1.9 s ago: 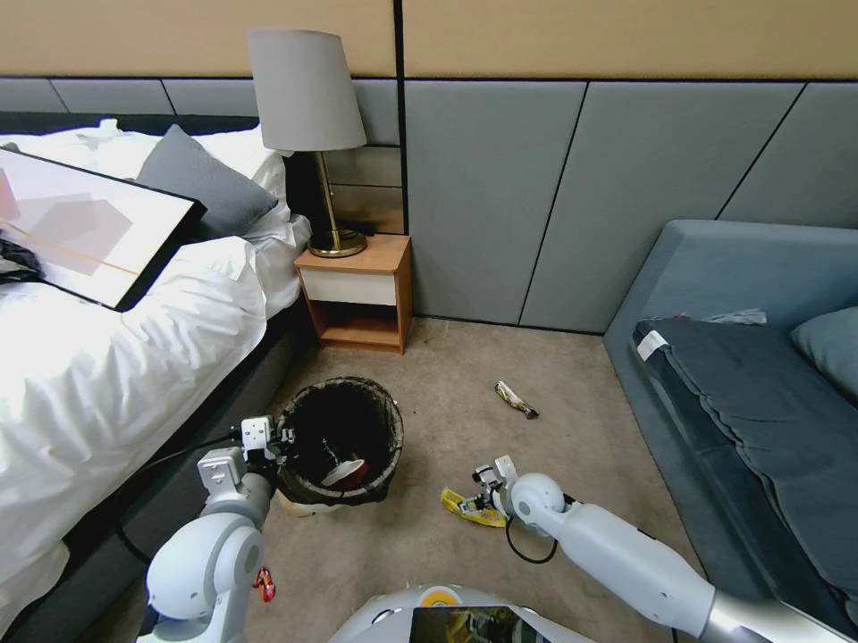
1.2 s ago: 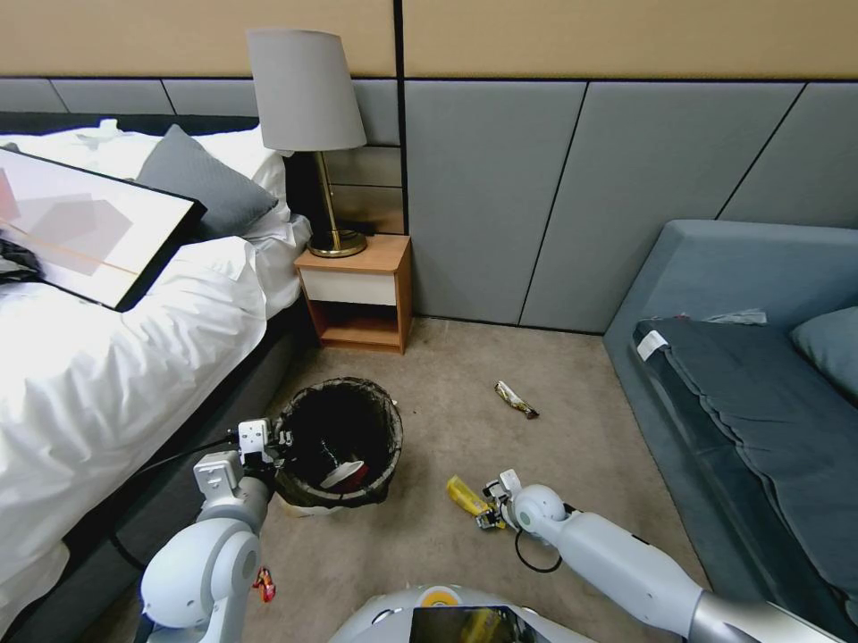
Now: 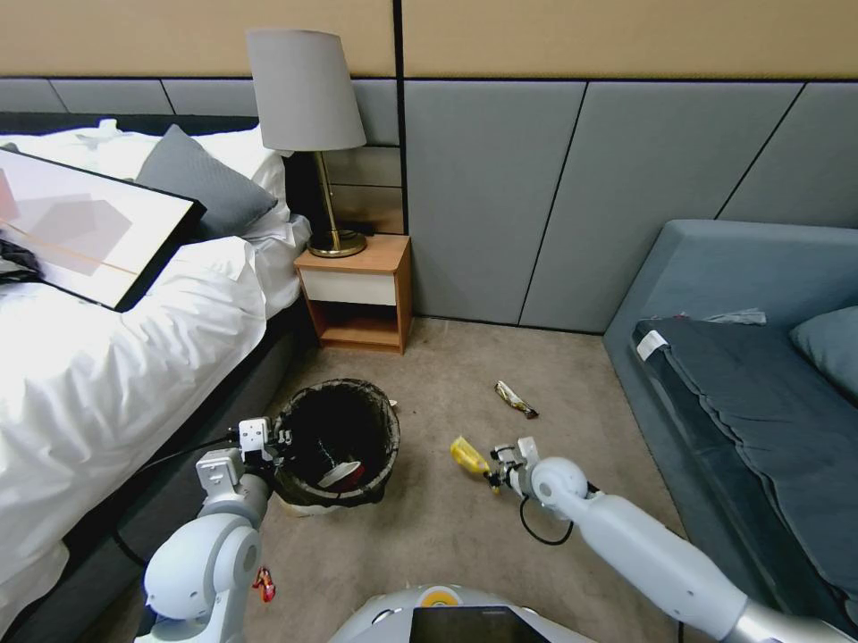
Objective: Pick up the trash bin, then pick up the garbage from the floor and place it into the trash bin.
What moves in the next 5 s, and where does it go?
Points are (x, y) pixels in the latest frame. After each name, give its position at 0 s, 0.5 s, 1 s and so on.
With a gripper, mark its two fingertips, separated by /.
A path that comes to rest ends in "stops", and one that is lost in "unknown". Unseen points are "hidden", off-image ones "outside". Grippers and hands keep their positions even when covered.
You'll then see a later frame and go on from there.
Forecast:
yellow snack wrapper: (473, 461) (467, 409) (417, 342) (343, 326) (344, 374) (341, 401) (333, 396) (332, 457) (338, 459) stops
robot's right gripper: (485, 479)/(485, 479) (481, 422)/(481, 422) (431, 371)/(431, 371) (364, 362)/(364, 362) (358, 408)/(358, 408) (366, 429)/(366, 429) (365, 419)/(349, 427) (372, 406)/(336, 424) (376, 398)/(338, 416) (486, 302)/(448, 320) (598, 326)/(552, 330)

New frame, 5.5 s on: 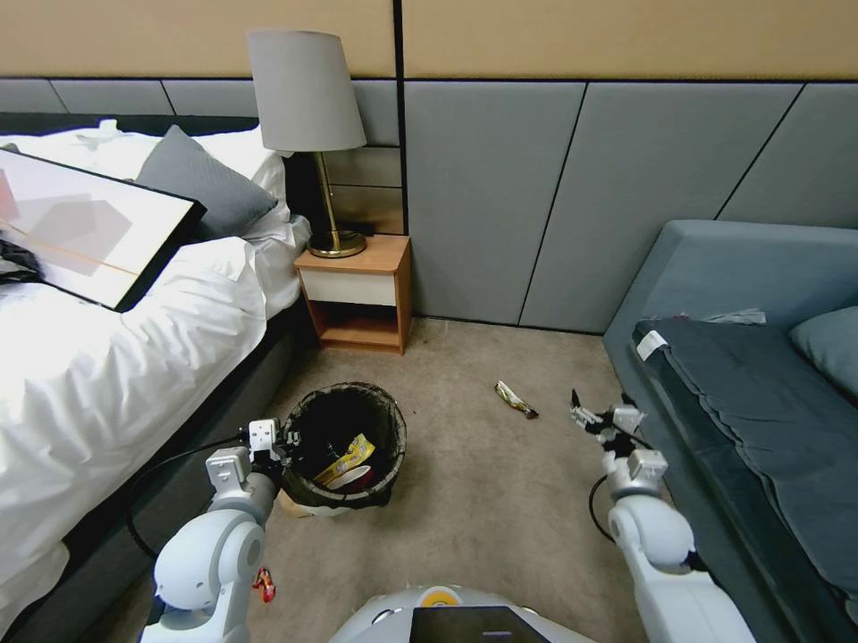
silver and gold foil wrapper: (516, 399) (517, 401) (517, 402) (517, 403) (519, 410) (524, 425) (528, 435) stops
robot's right gripper: (622, 383)/(574, 381) (619, 413)/(571, 409) (615, 409)/(568, 405) (608, 404)/(562, 400) stops

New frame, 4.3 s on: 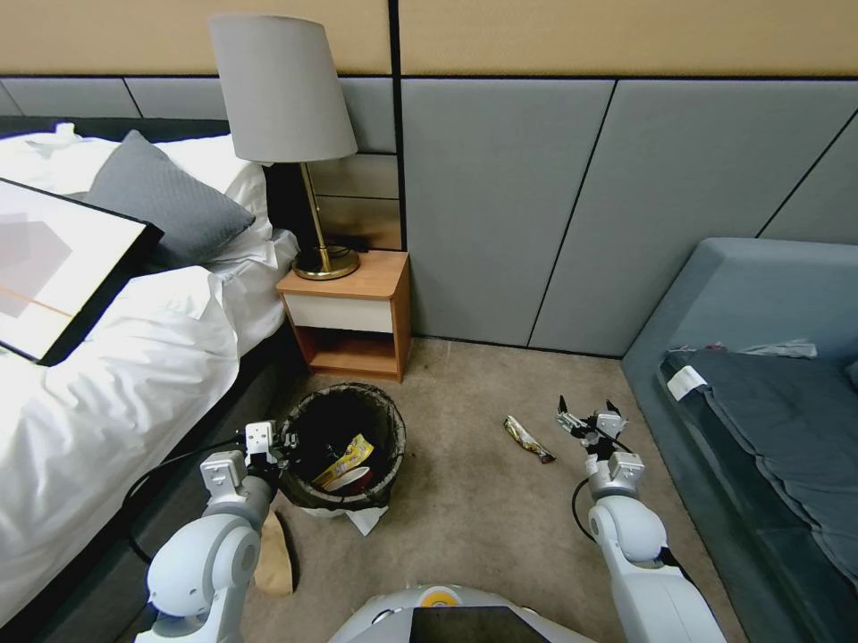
robot's right gripper: (606, 401)/(560, 397) (606, 401)/(560, 397) (606, 401)/(560, 397) (606, 401)/(560, 397) (606, 401)/(560, 397) (611, 376)/(565, 372) (606, 370)/(560, 367) (564, 363)/(525, 362) (539, 366)/(505, 367) (525, 384)/(494, 386) (517, 408)/(488, 412)

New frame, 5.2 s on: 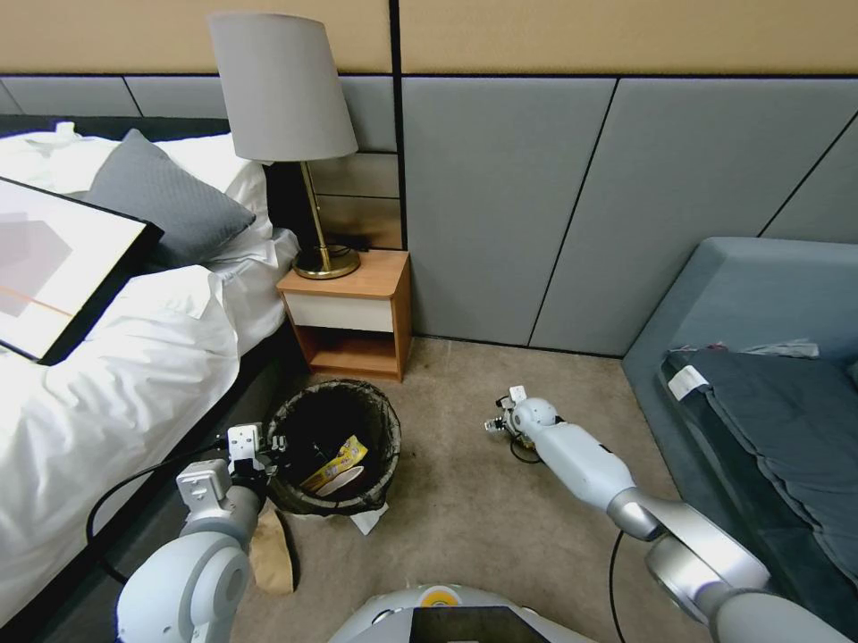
silver and gold foil wrapper: (530, 439) (530, 439) (530, 439) (533, 439) (532, 438) (530, 437) (532, 412) (534, 385) (490, 343) (386, 327) (291, 356)
robot's right gripper: (514, 420)/(486, 425) (519, 431)/(491, 436) (541, 446)/(512, 451) (549, 442)/(520, 447) (540, 439)/(521, 443) (531, 443)/(531, 443) (541, 436)/(541, 436) (533, 391)/(533, 391) (487, 344)/(487, 344) (366, 338)/(366, 338) (292, 375)/(292, 376)

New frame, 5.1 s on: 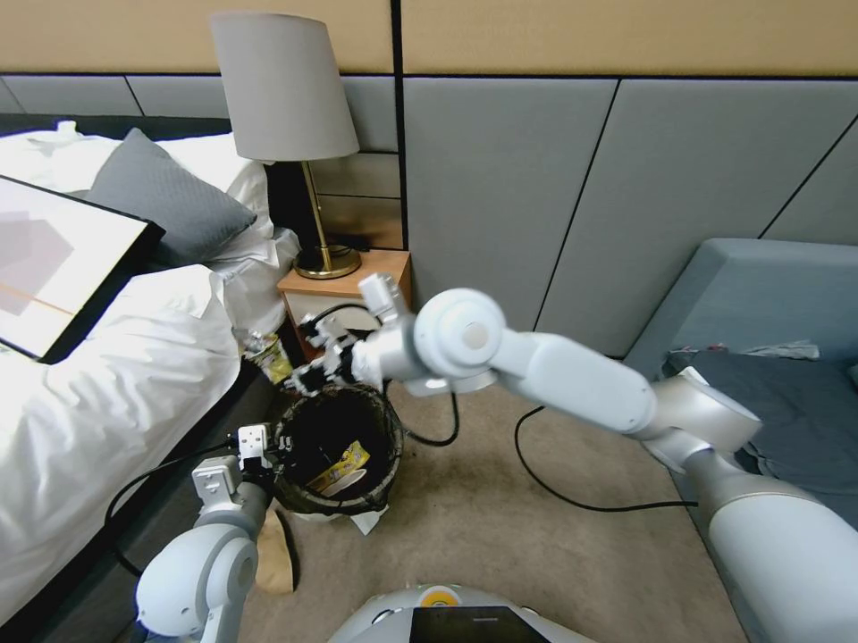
silver and gold foil wrapper: (272, 362) (300, 393) (317, 406) (325, 416) (330, 431) (335, 446) (337, 451) stops
robot's right gripper: (278, 387)/(278, 387) (314, 415)/(314, 415) (325, 425)/(325, 425) (330, 424)/(321, 428) (342, 413)/(311, 427) (357, 367)/(314, 383) (512, 264)/(469, 269) (613, 314)/(563, 316) (611, 360)/(561, 358) (605, 359)/(555, 358) (599, 363)/(550, 362)

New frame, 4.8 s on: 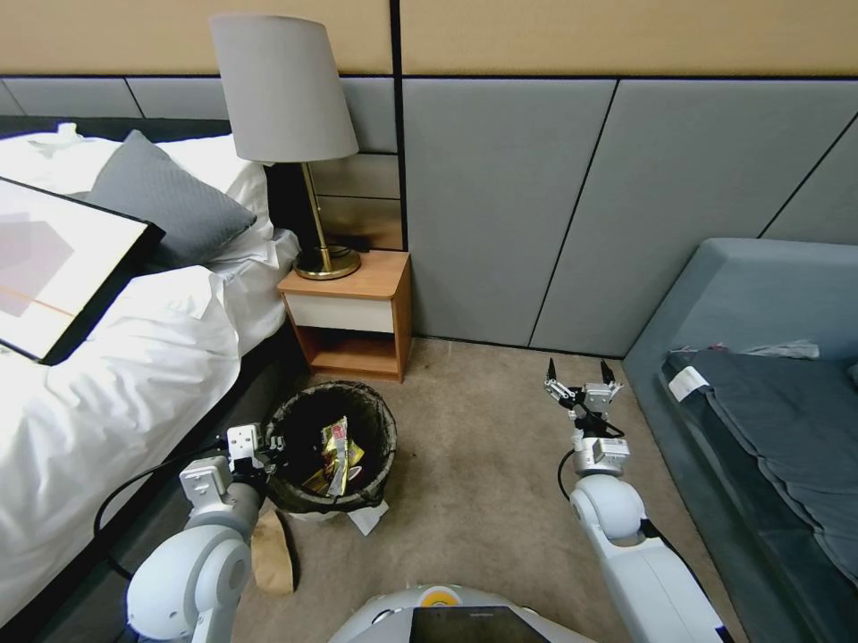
robot's right gripper: (600, 361)/(550, 360) (600, 365)/(550, 364) (598, 365)/(549, 364) (597, 366)/(548, 365) (596, 366)/(548, 365) (594, 365)/(546, 365) (592, 365)/(544, 365) (561, 382)/(521, 389) (511, 389)/(478, 397) (501, 421)/(472, 431) (512, 433)/(484, 443)

